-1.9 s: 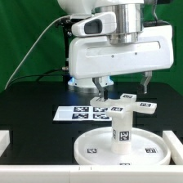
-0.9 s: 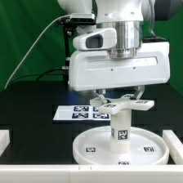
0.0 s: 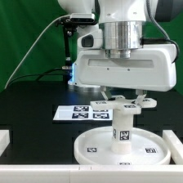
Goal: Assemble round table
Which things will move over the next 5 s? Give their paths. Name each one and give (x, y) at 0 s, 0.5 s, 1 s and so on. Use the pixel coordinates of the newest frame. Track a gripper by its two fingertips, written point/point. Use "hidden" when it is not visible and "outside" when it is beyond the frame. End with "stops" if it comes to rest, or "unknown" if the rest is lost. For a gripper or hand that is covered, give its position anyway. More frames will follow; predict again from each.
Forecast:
gripper: (113, 108)/(133, 110) (117, 107)/(130, 111) (113, 97)/(138, 100) (112, 95)/(145, 95) (112, 98)/(141, 95) (111, 103)/(139, 100) (114, 107)/(138, 104) (113, 106)/(135, 107) (115, 104)/(132, 108) (118, 104)/(129, 108) (112, 94)/(141, 96)

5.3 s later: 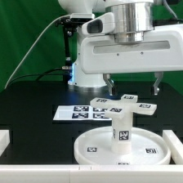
white cross-shaped table base: (123, 107) (123, 107) (123, 107) (123, 107) (125, 106) (123, 106) (123, 107) (123, 107) (123, 107) (118, 107) (114, 107)
white cylindrical table leg: (122, 133) (122, 133) (122, 133) (122, 133) (123, 132) (122, 133) (122, 133) (122, 133) (122, 133) (118, 133) (114, 133)
white round tabletop: (122, 149) (122, 149) (122, 149) (122, 149) (122, 148) (122, 149) (122, 149) (122, 149) (122, 149) (118, 149) (114, 149)
gripper: (116, 95)/(149, 95) (112, 98)/(143, 94) (109, 102)/(139, 98) (109, 105)/(139, 102) (114, 103)/(128, 102) (116, 102)/(116, 102) (119, 96)/(123, 96) (109, 99)/(135, 98) (107, 103)/(137, 102) (115, 102)/(130, 103) (123, 102)/(124, 102)

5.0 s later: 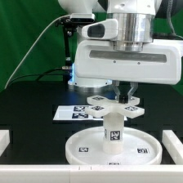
white cross-shaped table base: (114, 107) (114, 107) (114, 107) (114, 107) (114, 107) (113, 107) (115, 107) (121, 107) stops
white cylindrical table leg: (114, 133) (114, 133) (114, 133) (114, 133) (114, 133) (113, 133) (115, 133) (120, 133) (122, 133) stops
white round tabletop: (114, 149) (114, 149) (114, 149) (114, 149) (114, 149) (114, 149) (115, 149) (120, 149) (122, 150) stops
gripper: (123, 102)/(124, 102) (118, 98)/(119, 98) (103, 98)/(128, 98) (97, 102)/(130, 102) (98, 106)/(130, 107) (103, 106)/(125, 107) (106, 106)/(124, 109) (117, 105)/(127, 110) (123, 105)/(123, 111) (126, 105)/(120, 111) (130, 85)/(125, 91)

